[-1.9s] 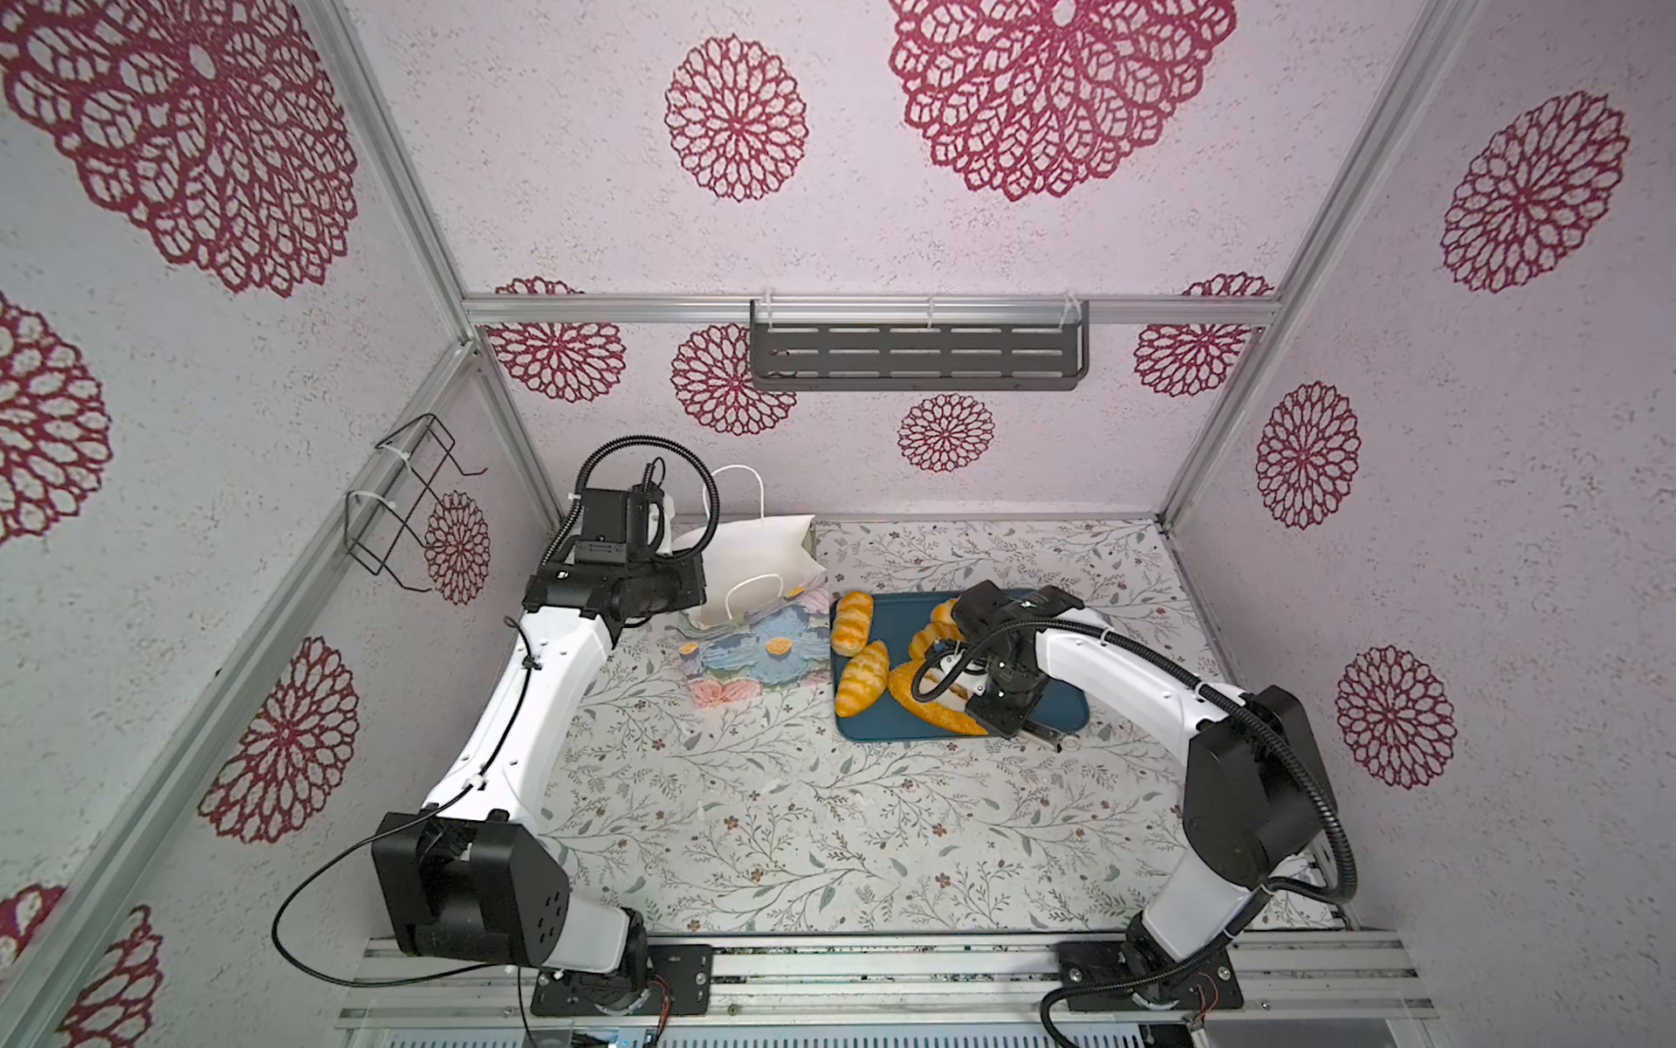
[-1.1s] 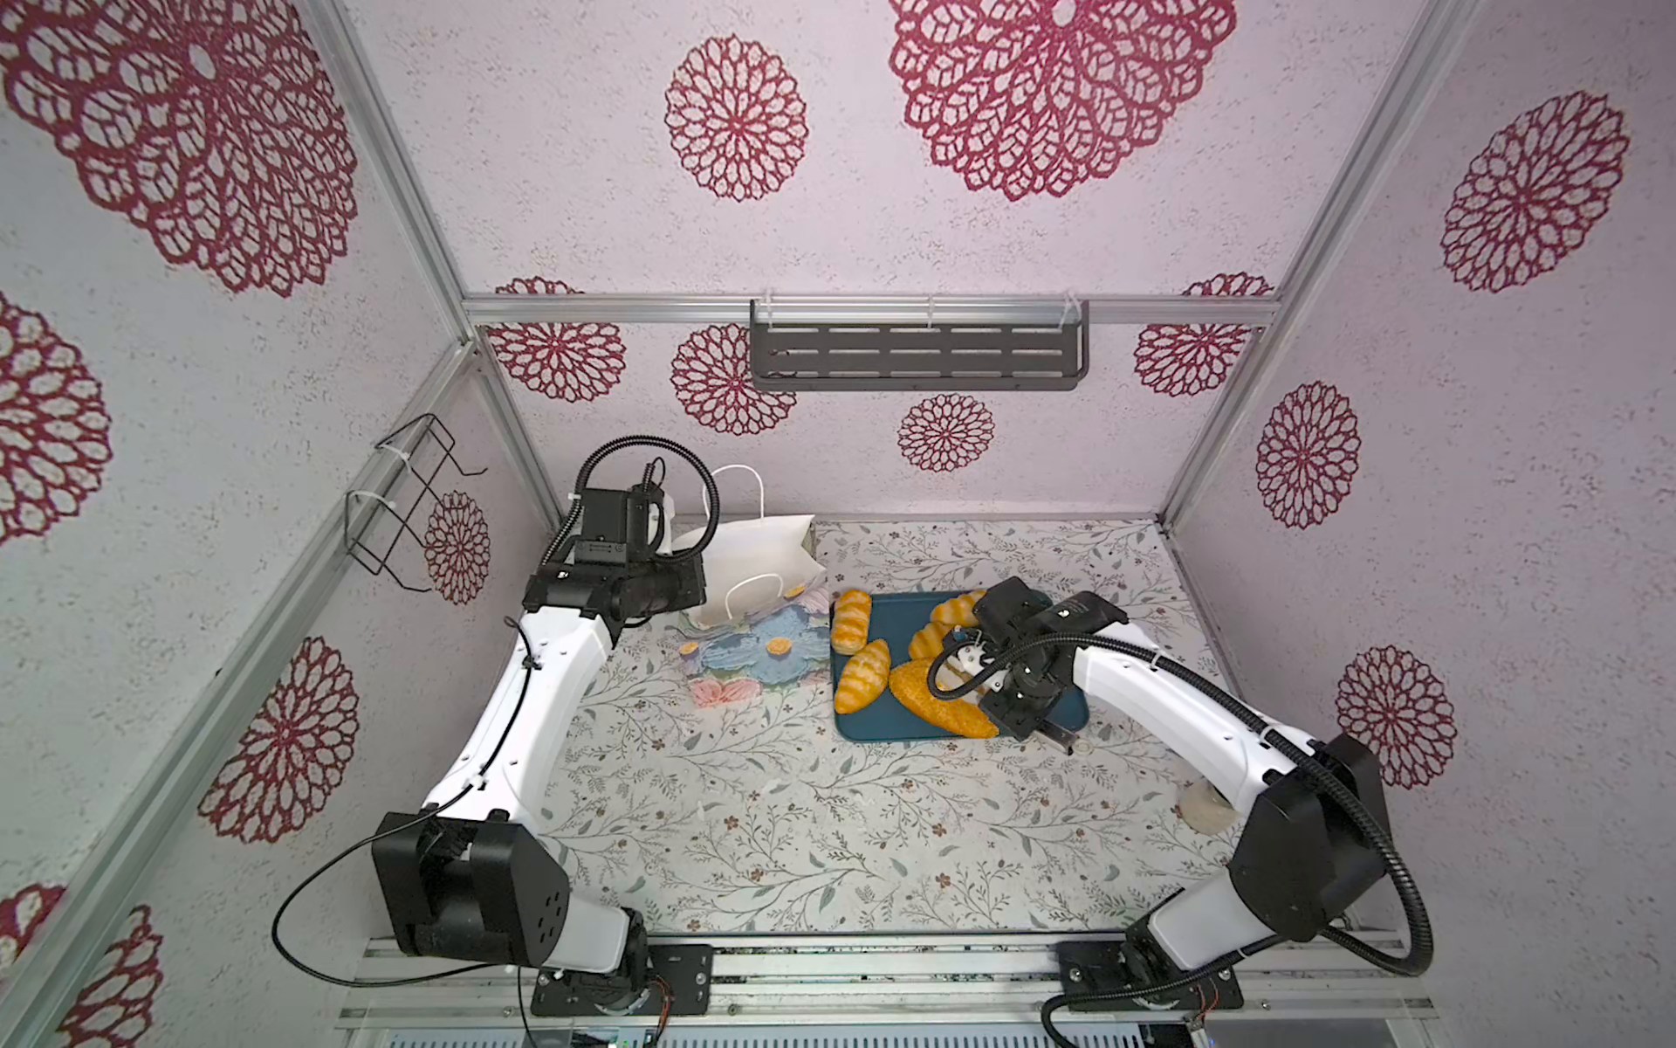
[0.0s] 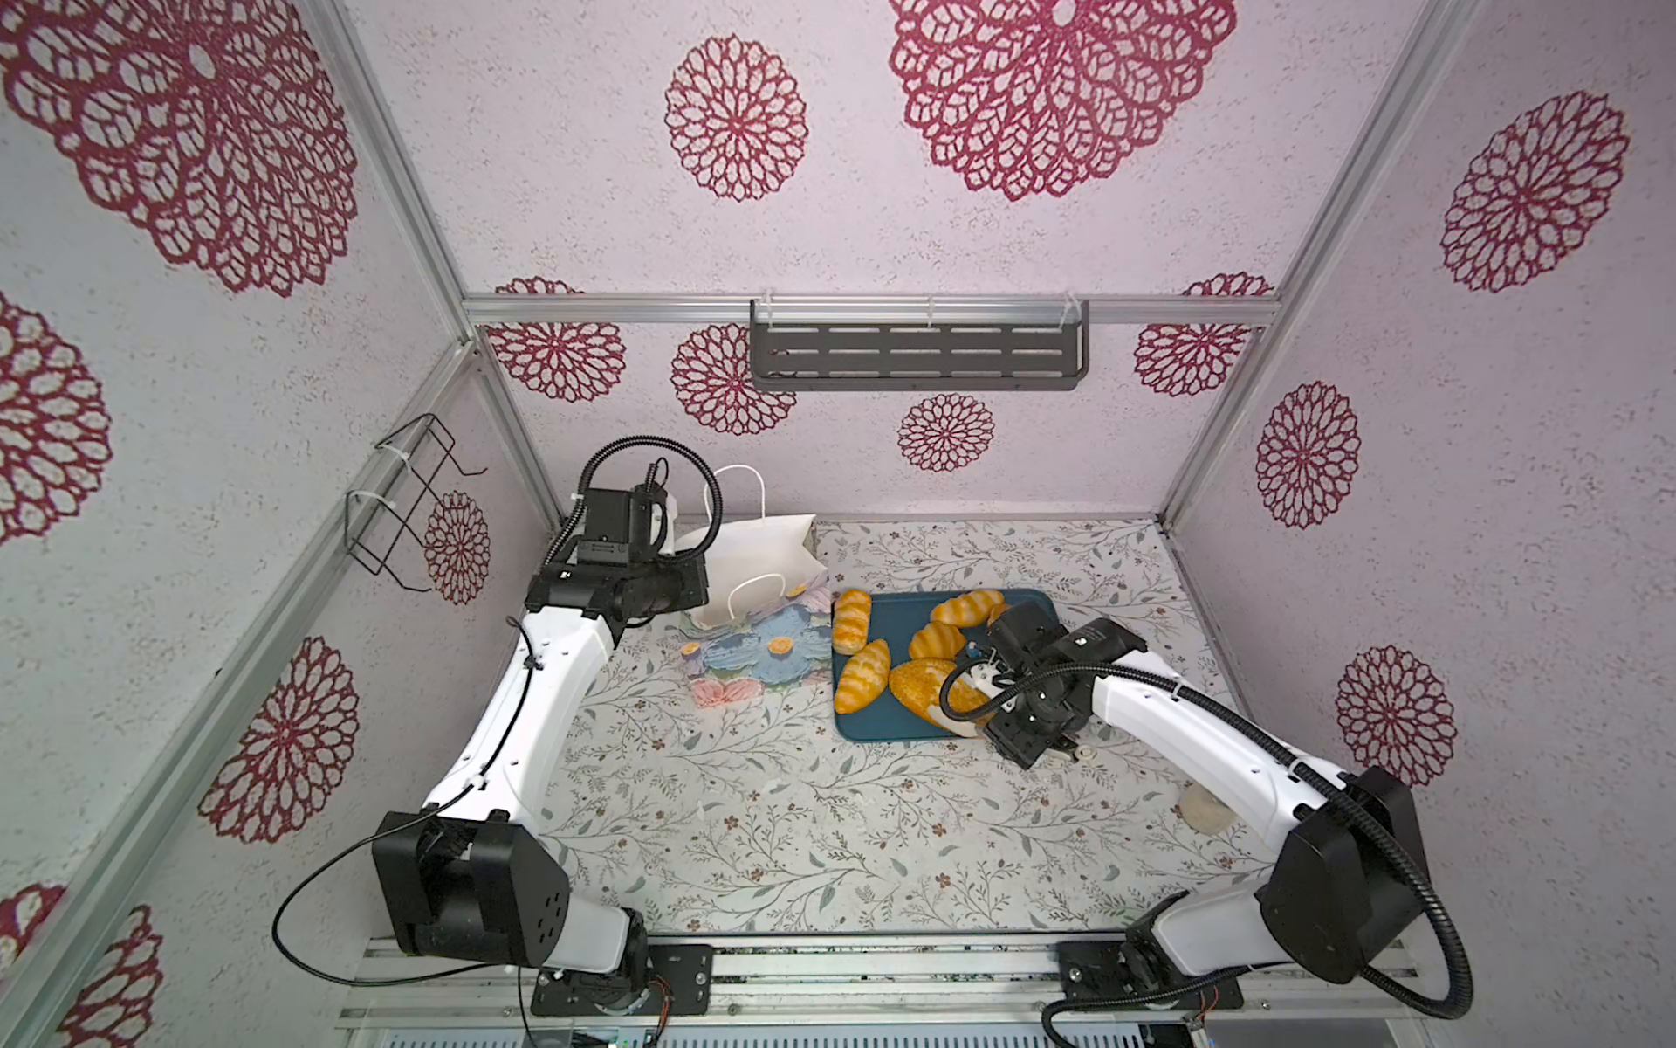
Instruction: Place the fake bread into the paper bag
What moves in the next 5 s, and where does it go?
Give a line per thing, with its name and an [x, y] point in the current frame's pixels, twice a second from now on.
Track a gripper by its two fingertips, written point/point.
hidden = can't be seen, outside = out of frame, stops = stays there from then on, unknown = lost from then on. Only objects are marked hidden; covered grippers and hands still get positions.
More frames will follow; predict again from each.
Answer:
large oval bread loaf: [943, 694] [943, 692] [943, 694] [949, 681] [951, 658] [949, 601] [932, 556] [890, 531] [848, 507] [807, 489] [767, 496]
white-tipped tongs: [1016, 723] [995, 715] [990, 710] [1003, 704] [1013, 692] [999, 665] [988, 637] [949, 613] [911, 588] [872, 568] [835, 566]
robot's right gripper: [1003, 754]/[1032, 724] [994, 754]/[1021, 719] [993, 746]/[1011, 722] [996, 736]/[1010, 718] [1004, 722]/[1019, 706] [992, 683]/[1007, 670] [973, 641]/[988, 630] [943, 605]/[956, 594] [910, 586]/[923, 574] [852, 579]/[864, 566] [822, 585]/[833, 570]

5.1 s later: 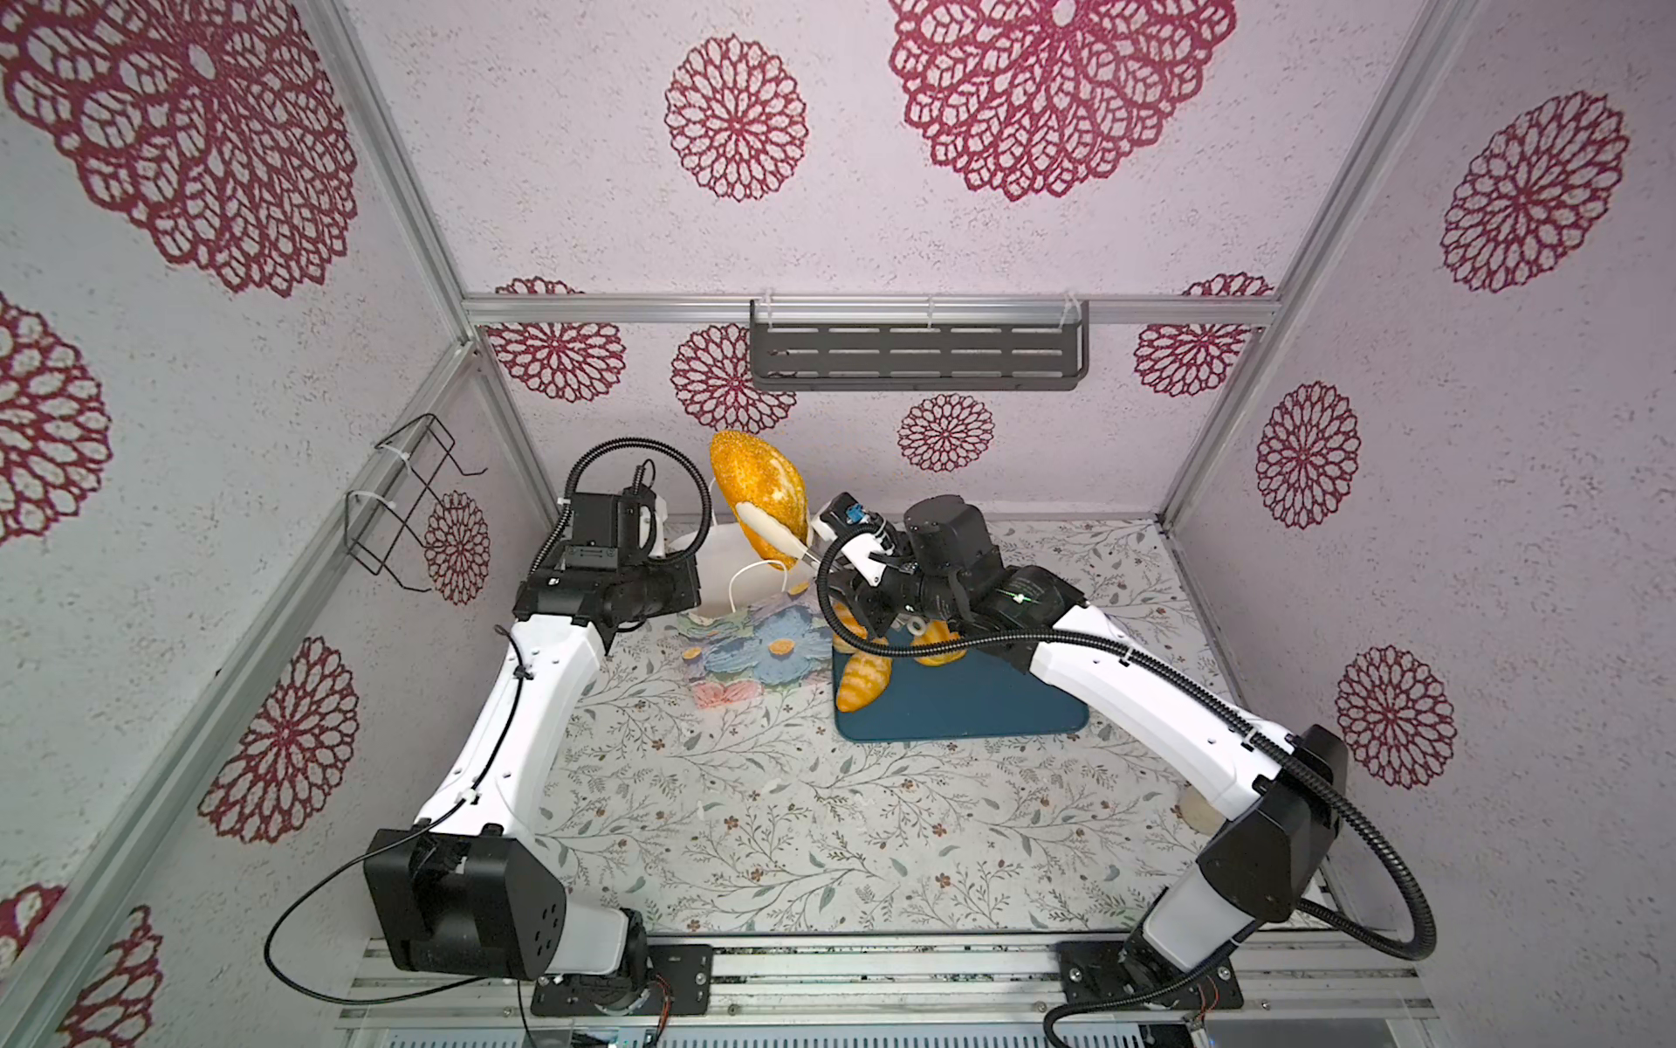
large oval bread loaf: [759, 498] [744, 507] [736, 516] [736, 569] [736, 616] hidden hidden hidden hidden hidden hidden
white-tipped tongs: [828, 566] [812, 572] [801, 576] [809, 569] [817, 563] [850, 567] [885, 571] [951, 624] [961, 642] [961, 647] [952, 667]
robot's left gripper: [692, 581]/[694, 581] [692, 581]/[694, 581] [692, 581]/[694, 581] [692, 582]/[694, 582] [692, 582]/[694, 581] [691, 582]/[693, 581] [687, 582]/[691, 581] [665, 570]/[690, 563] [660, 569]/[693, 558] [676, 566]/[679, 565] [675, 571]/[677, 570]
robot's right gripper: [819, 583]/[830, 569] [803, 587]/[813, 573] [793, 598]/[809, 576] [791, 595]/[814, 563] [796, 591]/[821, 559] [817, 574]/[846, 545] [874, 589]/[908, 566] [931, 640]/[968, 624] [947, 662]/[986, 646] [948, 669]/[987, 655] [934, 690]/[973, 680]

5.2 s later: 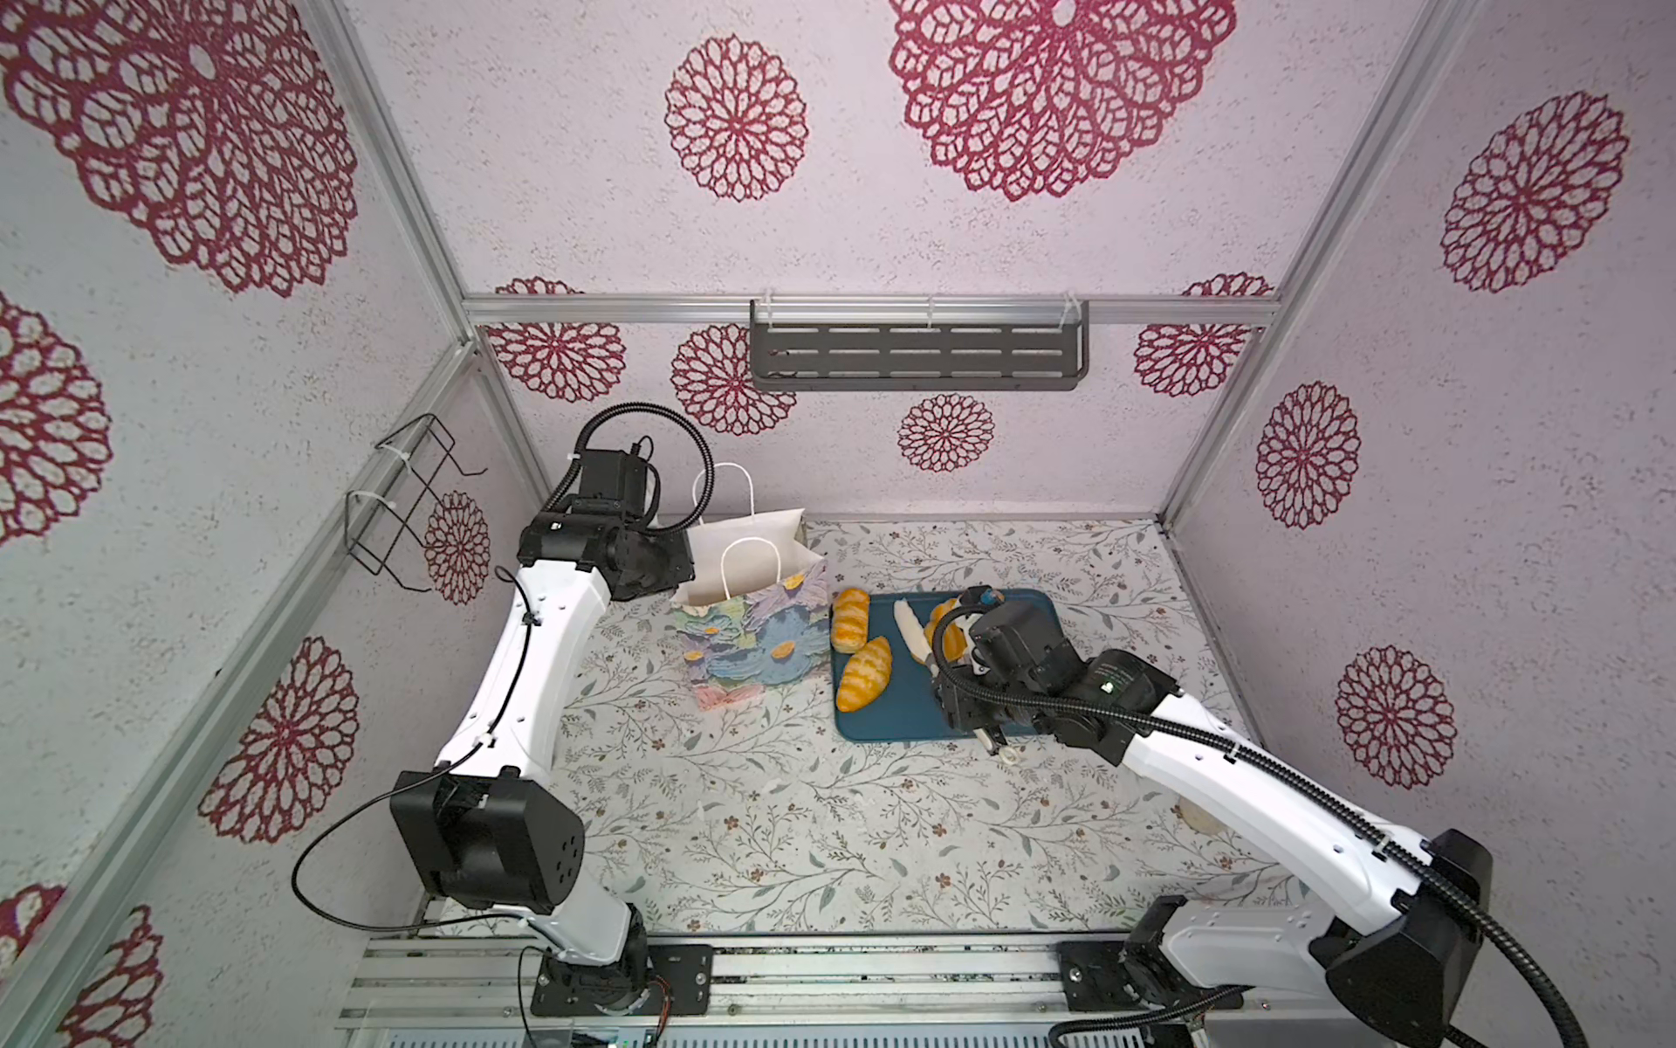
tapered striped bread roll: [862, 676] [862, 676] [862, 676] [862, 676] [862, 676] [860, 674] [861, 673] [866, 677] [873, 678] [879, 660] [881, 639]
white-tipped tongs: [948, 673] [926, 679] [904, 683] [886, 683] [879, 679] [879, 678] [883, 682] [893, 688] [906, 693] [918, 687] [925, 681]
robot's right gripper: [932, 694]/[970, 687] [906, 698]/[939, 697] [876, 707]/[905, 708] [867, 721]/[895, 722] [858, 717]/[881, 717] [864, 716]/[879, 716] [868, 719]/[882, 720] [879, 724]/[892, 724] [889, 724]/[903, 724] [897, 720]/[911, 720] [898, 702]/[912, 703]

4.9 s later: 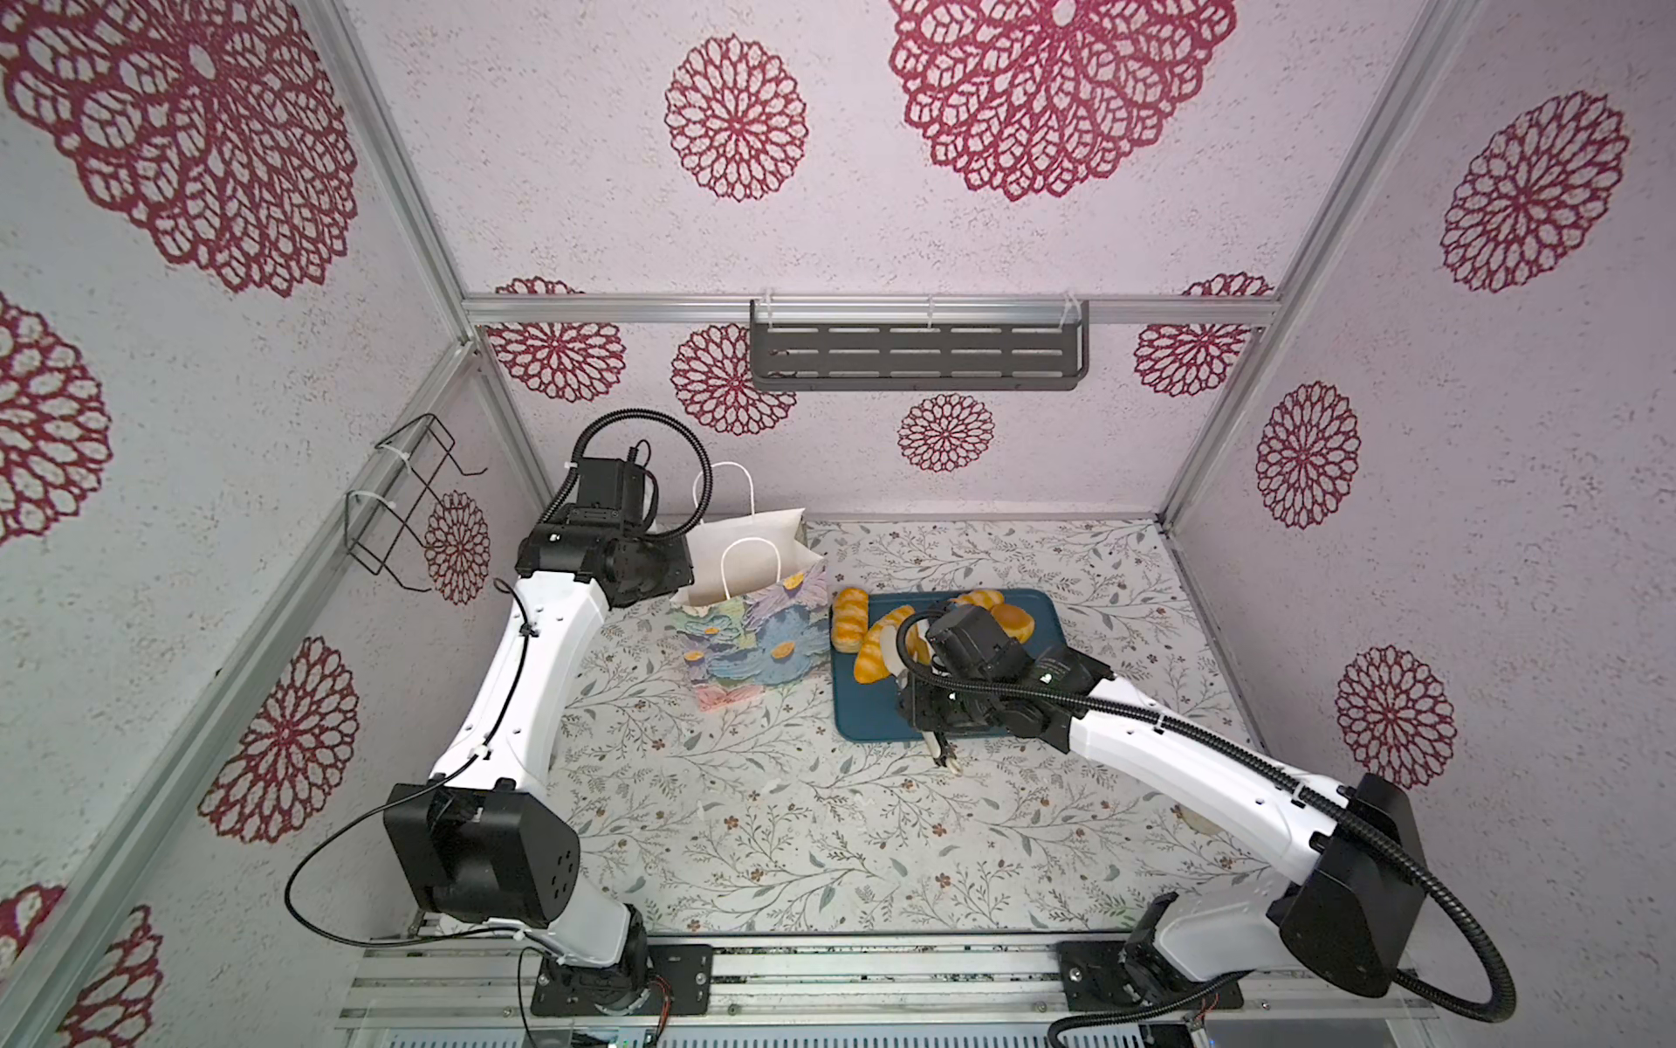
tapered striped bread roll: [883, 645] [874, 615] [865, 586] [849, 531] [822, 498] [786, 493] [741, 521] [734, 530] [737, 536] [744, 549] [749, 567]
white-tipped tongs: [927, 684] [919, 667] [912, 651] [899, 611] [875, 574] [838, 571] [799, 592] stops
robot's right gripper: [898, 705]/[912, 706] [894, 687]/[907, 688] [885, 666]/[898, 666] [877, 612]/[890, 612] [843, 584]/[857, 583] [808, 582]/[822, 580] [772, 605]/[785, 602] [763, 614]/[776, 611] [769, 619]/[782, 616] [773, 626]/[787, 623] [778, 615]/[798, 612]

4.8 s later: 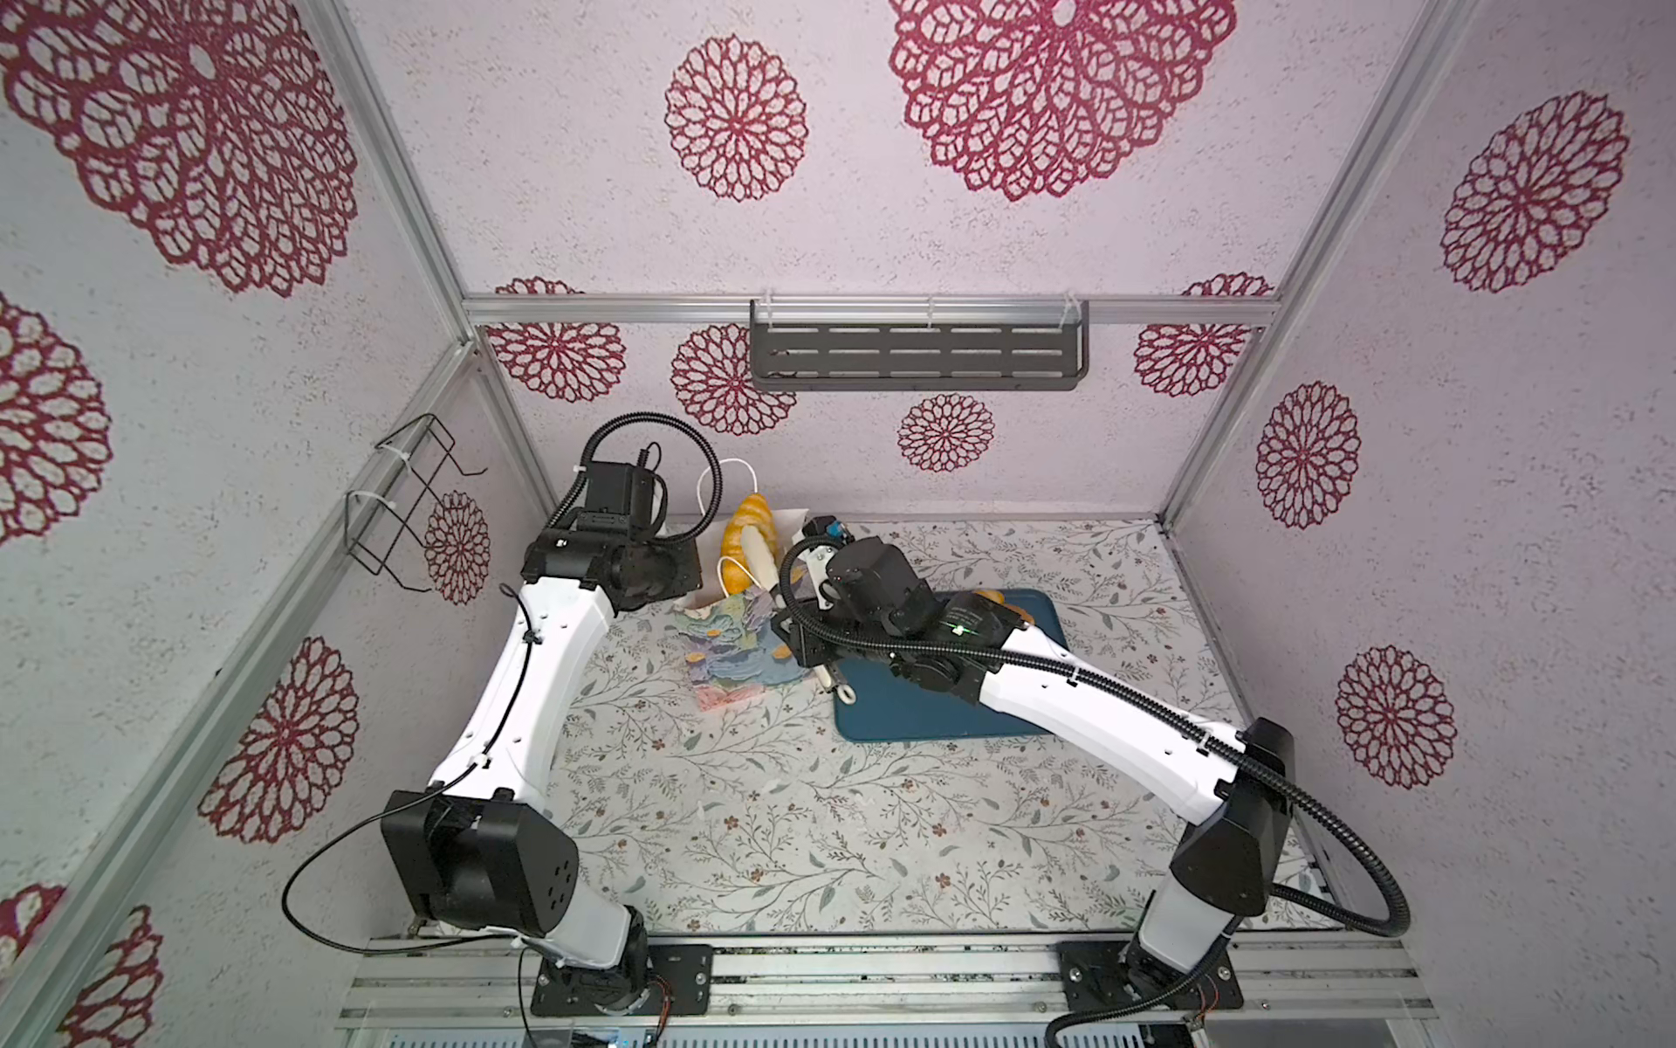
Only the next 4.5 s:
tapered striped bread roll: [746, 545] [754, 600] [772, 592] stops
white-tipped tongs: [801, 610] [807, 589] [820, 592] [888, 595] [943, 606] [982, 621] [1007, 635] [1022, 638] stops
robot's right gripper: [775, 622]/[793, 618] [780, 598]/[801, 595] [792, 602]/[815, 599] [862, 602]/[887, 600] [918, 608]/[944, 609] [958, 627]/[988, 628] [983, 640]/[1018, 639] [1002, 642]/[1042, 641] [1008, 660]/[1047, 657] [1006, 673]/[1044, 667]

